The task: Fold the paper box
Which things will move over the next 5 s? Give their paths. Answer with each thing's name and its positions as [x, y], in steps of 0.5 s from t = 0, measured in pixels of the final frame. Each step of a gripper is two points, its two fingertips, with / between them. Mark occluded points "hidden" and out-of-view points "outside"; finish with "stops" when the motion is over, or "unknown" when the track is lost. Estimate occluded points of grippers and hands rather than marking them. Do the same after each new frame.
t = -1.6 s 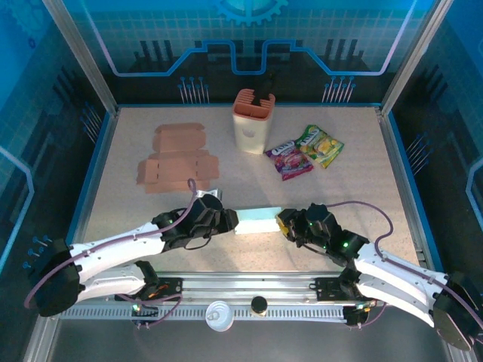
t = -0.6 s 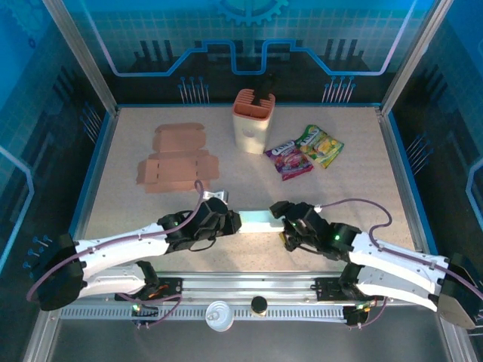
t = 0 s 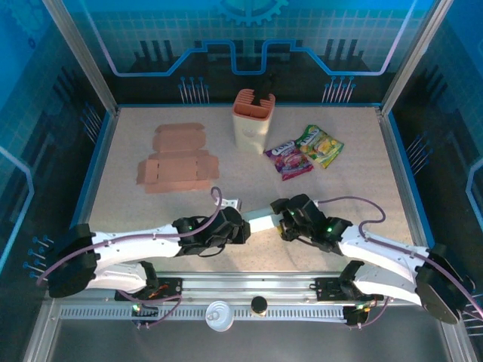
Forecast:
light blue paper box: [263, 219] [268, 220] [279, 219] [303, 211] [319, 204] stops
pink paper box: [178, 161] [178, 161] [178, 161] [178, 161] [179, 161] [181, 163] [191, 171] [214, 193] [219, 198] stops
robot's left gripper: [245, 228]/[248, 228] [247, 229]/[256, 228] [252, 234]/[260, 231] [294, 212]/[299, 210] [241, 186]/[248, 182] [179, 180]/[183, 176] [193, 197]/[194, 196] [228, 223]/[228, 223] [224, 212]/[226, 209] [186, 203]/[189, 200] [190, 207]/[193, 205]
robot's right gripper: [273, 207]/[278, 223] [286, 214]/[298, 233] [284, 209]/[301, 216] [293, 210]/[309, 215] [289, 213]/[306, 216] [279, 215]/[295, 216] [268, 219]/[284, 220] [257, 218]/[271, 224] [259, 208]/[266, 218] [252, 206]/[257, 214] [254, 202]/[258, 208]

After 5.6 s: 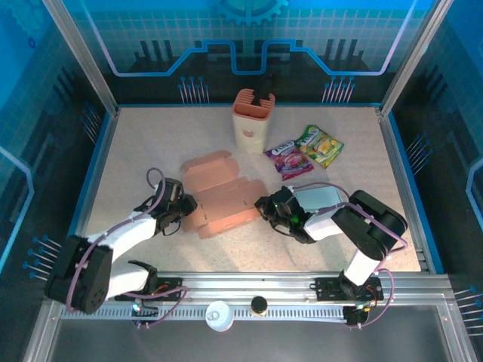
pink paper box: [220, 196] [228, 189] [234, 183] [236, 182] [237, 180] [238, 181] [239, 179] [243, 176] stops
robot's left gripper: [188, 206]/[193, 203] [212, 211]/[223, 216] [215, 210]/[227, 219] [221, 206]/[232, 215] [223, 203]/[235, 214] [222, 201]/[233, 212] [229, 205]/[229, 205] [233, 203]/[233, 203] [236, 200]/[236, 200] stops
robot's right gripper: [257, 203]/[257, 203] [256, 187]/[256, 187] [265, 185]/[265, 185] [269, 184]/[269, 184] [272, 178]/[272, 178] [274, 178]/[274, 178] [275, 176]/[275, 176] [278, 169]/[286, 181] [253, 185]/[263, 194] [254, 181]/[264, 189] [257, 179]/[263, 186]

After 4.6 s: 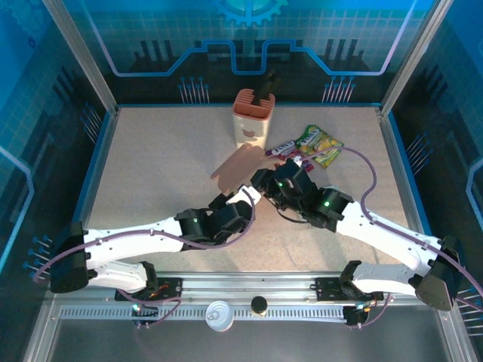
pink paper box: [246, 174] [241, 176] [243, 176] [243, 175] [242, 175] [265, 177] [253, 189] [249, 194] stops
robot's left gripper: [237, 197]/[237, 197] [235, 197]/[235, 197] [239, 198]/[239, 199] [240, 197]/[240, 197] [239, 196]/[241, 198] [196, 174]/[210, 176] [191, 187]/[204, 187] [185, 200]/[197, 199] [189, 209]/[198, 208] [194, 208]/[205, 208] [195, 206]/[204, 207]
robot's right gripper: [255, 178]/[265, 188] [257, 179]/[263, 186] [259, 171]/[266, 181] [254, 178]/[259, 184] [256, 180]/[256, 180] [265, 173]/[265, 173] [244, 166]/[244, 166] [228, 178]/[228, 178] [235, 178]/[235, 178] [238, 179]/[238, 179] [239, 179]/[239, 179]

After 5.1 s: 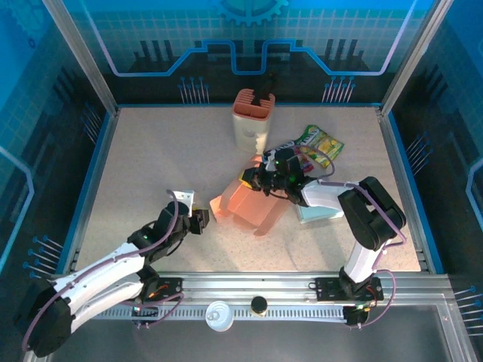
pink paper box: [252, 196] [256, 195] [256, 196] [257, 197] [257, 199] [257, 201] stops
robot's left gripper: [198, 209]/[206, 210] [210, 211]/[218, 214] [216, 216]/[223, 219] [223, 214]/[228, 217] [225, 211]/[231, 214] [225, 209]/[232, 212] [226, 208]/[232, 210] [224, 207]/[231, 209] [227, 205]/[230, 206] [228, 205]/[228, 205] [227, 203]/[233, 204]

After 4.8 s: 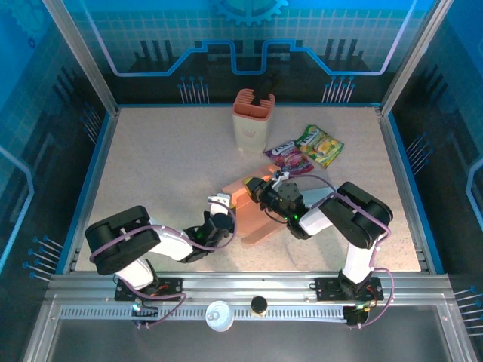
pink paper box: [257, 204] [257, 204] [256, 204] [254, 203] [242, 191] [265, 197] [263, 203] stops
robot's left gripper: [228, 204]/[232, 205] [228, 203]/[231, 203] [229, 203]/[229, 203] [225, 200]/[233, 202] [219, 198]/[231, 202] [236, 213]/[248, 223] [209, 208]/[220, 211] [215, 205]/[226, 208] [223, 206]/[233, 212] [232, 203]/[241, 207] [233, 203]/[241, 206]
robot's right gripper: [245, 182]/[245, 182] [245, 182]/[245, 182] [245, 182]/[245, 182] [245, 184]/[245, 184] [242, 188]/[242, 188] [257, 178]/[257, 178] [255, 183]/[255, 183] [247, 176]/[247, 176] [248, 176]/[248, 176] [248, 178]/[248, 178] [251, 179]/[251, 179]

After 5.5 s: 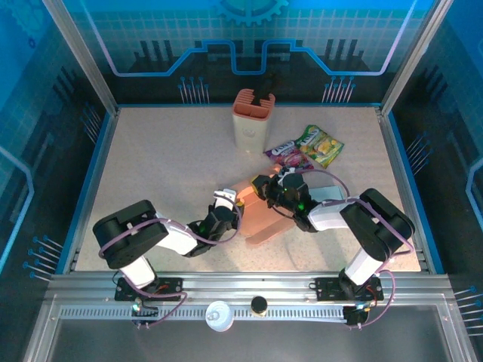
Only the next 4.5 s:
pink paper box: [264, 205] [260, 209] [255, 212] [248, 198] [247, 193] [245, 187] stops
robot's left gripper: [229, 199]/[240, 203] [232, 198]/[236, 199] [230, 195]/[231, 195] [216, 180]/[216, 180] [219, 183]/[220, 183] [226, 187]/[227, 186] stops
robot's right gripper: [252, 181]/[252, 181] [252, 179]/[252, 179] [247, 180]/[250, 190] [276, 151]/[282, 158] [282, 157]/[287, 161] [276, 157]/[280, 161] [275, 156]/[280, 160] [266, 162]/[271, 164] [269, 160]/[276, 160] [274, 158]/[282, 158]

